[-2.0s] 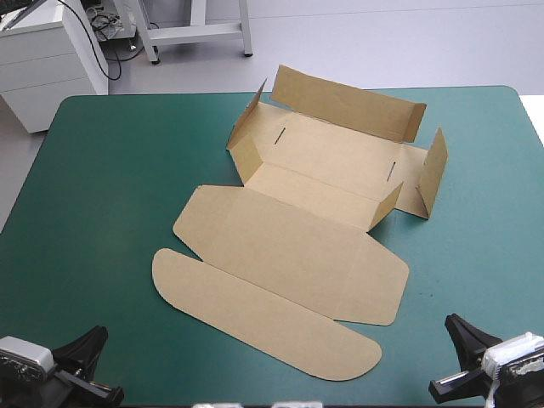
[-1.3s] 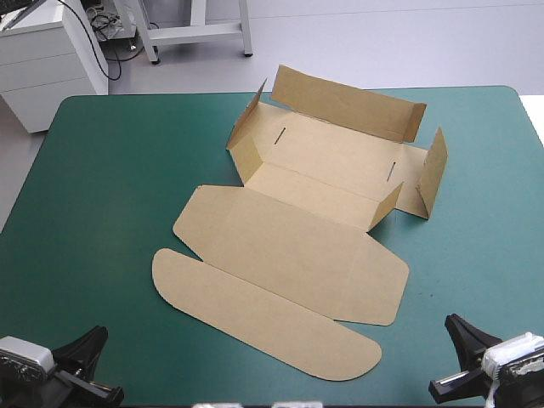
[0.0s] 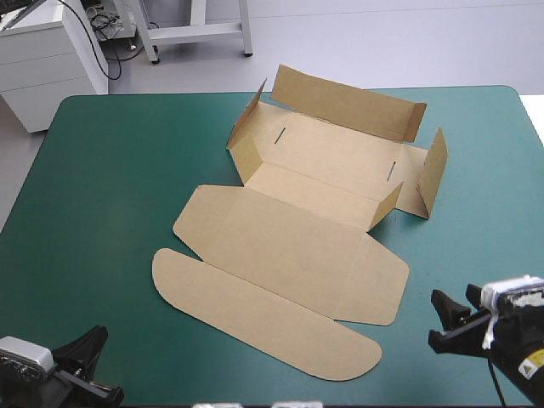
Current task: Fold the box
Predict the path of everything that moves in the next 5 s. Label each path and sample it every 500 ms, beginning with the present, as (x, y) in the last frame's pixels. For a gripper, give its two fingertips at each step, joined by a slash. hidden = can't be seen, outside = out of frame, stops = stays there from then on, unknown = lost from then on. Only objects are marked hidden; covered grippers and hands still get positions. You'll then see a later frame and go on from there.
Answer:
brown cardboard box: (303, 226) (303, 226) (303, 226) (303, 226) (304, 226) (336, 243) (340, 251) (315, 268) (299, 282) stops
right gripper: (434, 292)/(469, 286) (408, 225)/(428, 220) (383, 210)/(416, 215) (369, 199)/(399, 205) (381, 203)/(387, 205) (391, 185)/(396, 183) (381, 171)/(385, 167) (336, 178)/(339, 174) (310, 194)/(312, 189) (305, 193)/(307, 184) (303, 188)/(307, 174)

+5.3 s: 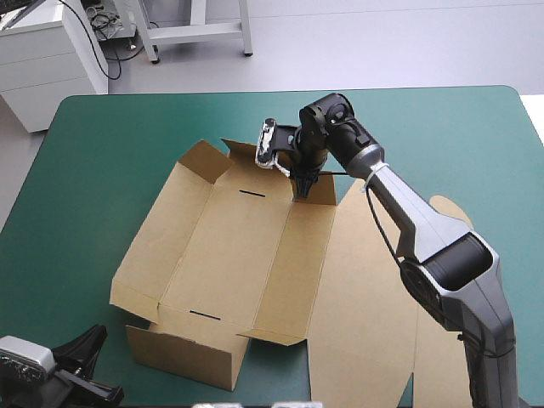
left gripper: (97, 326)/(104, 328) (96, 325)/(103, 328) (96, 325)/(103, 327) (96, 325)/(103, 327) (95, 324)/(109, 329) (92, 315)/(131, 329) (103, 283)/(138, 294) (121, 245)/(149, 256) (137, 222)/(140, 246) (141, 224)/(141, 234) (150, 231)/(151, 237)
right gripper: (303, 184)/(307, 168) (319, 131)/(335, 107) (387, 129)/(412, 109) (435, 216)/(454, 204) (450, 308)/(456, 304) (441, 310)/(447, 307) stops

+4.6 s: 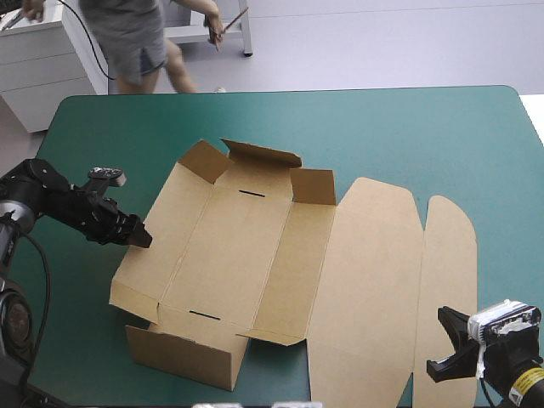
brown cardboard box: (298, 277) (300, 277) (302, 276) (310, 276) (309, 280) (293, 286) (276, 291) stops
left gripper: (141, 225)/(142, 232) (151, 232)/(153, 237) (155, 230)/(157, 234) (183, 199)/(184, 203) (221, 178)/(222, 182) (226, 192)/(227, 197) (231, 207)/(231, 212) stops
right gripper: (439, 310)/(446, 307) (439, 310)/(446, 307) (439, 310)/(446, 307) (439, 310)/(446, 307) (440, 310)/(447, 306) (442, 309)/(448, 305) (443, 308)/(449, 304) (445, 287)/(451, 283) (440, 249)/(445, 245) (413, 183)/(418, 180) (389, 168)/(394, 166)

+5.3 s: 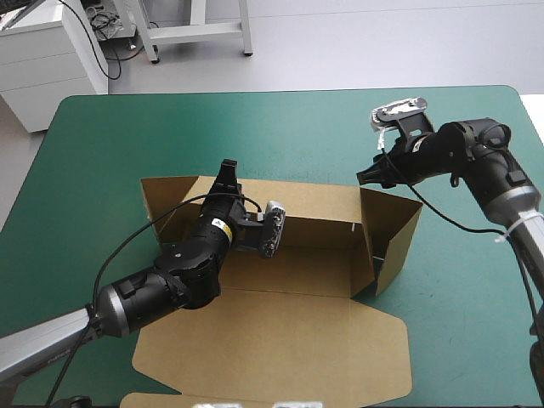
brown cardboard box: (274, 292) (272, 293) (269, 294) (267, 295) (266, 295) (267, 295) (269, 294) (269, 294) (272, 294) (278, 295) (293, 288)
left gripper: (232, 210)/(232, 215) (232, 210)/(232, 215) (232, 210)/(232, 215) (232, 210)/(232, 215) (232, 210)/(232, 215) (231, 210)/(231, 215) (230, 211)/(230, 216) (230, 210)/(230, 216) (239, 218)/(236, 235) (253, 230)/(247, 265) (208, 197)/(218, 238)
right gripper: (381, 182)/(386, 182) (376, 205)/(381, 206) (374, 232)/(378, 231) (364, 247)/(367, 244) (350, 249)/(354, 245) (339, 244)/(344, 240) (339, 234)/(350, 231) (342, 230)/(356, 227) (347, 228)/(354, 226) (348, 227)/(355, 225) (360, 211)/(367, 210)

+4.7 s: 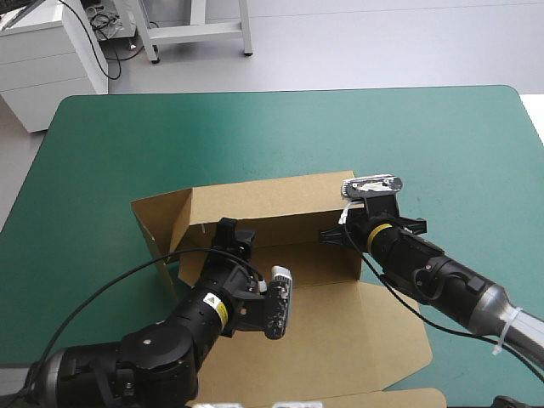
brown cardboard box: (279, 294) (302, 285) (317, 280) (324, 278) (330, 287) (333, 295) (333, 295) (333, 295) (333, 295) (338, 290) (347, 274)
left gripper: (248, 232)/(241, 270) (185, 177)/(204, 219) (126, 146)/(152, 179) (104, 191)/(133, 208) (104, 262)/(121, 270) (99, 306)/(106, 309) (99, 307)/(105, 310) (99, 307)/(105, 310) (99, 307)/(105, 310) (94, 306)/(112, 316) (90, 299)/(125, 317)
right gripper: (348, 226)/(355, 224) (367, 202)/(374, 201) (387, 185)/(394, 184) (383, 177)/(390, 175) (379, 186)/(386, 184) (377, 213)/(394, 208) (388, 172)/(413, 166) (387, 175)/(408, 170) (381, 194)/(394, 192) (383, 196)/(390, 194) (399, 171)/(406, 169)

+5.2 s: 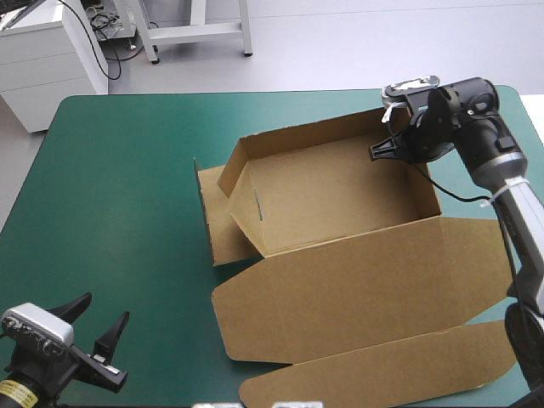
brown cardboard box: (351, 265) (362, 250) (363, 241) (361, 241) (362, 246) (363, 251) (362, 253) (350, 256) (317, 262) (306, 272) (301, 277)
left gripper: (90, 294)/(128, 313) (117, 235)/(152, 248) (144, 200)/(167, 213) (172, 186)/(183, 199) (201, 179)/(208, 189) (230, 173)/(233, 180) (250, 167)/(252, 174) (250, 163)/(253, 171) (228, 166)/(237, 174) (226, 181)/(235, 184) (226, 188)/(235, 189)
right gripper: (407, 159)/(414, 157) (430, 146)/(437, 144) (442, 140)/(449, 138) (440, 140)/(447, 139) (430, 144)/(437, 142) (420, 148)/(427, 146) (415, 148)/(422, 146) (406, 150)/(412, 149) (372, 160)/(379, 160) (362, 181)/(369, 180) (358, 191)/(365, 191)

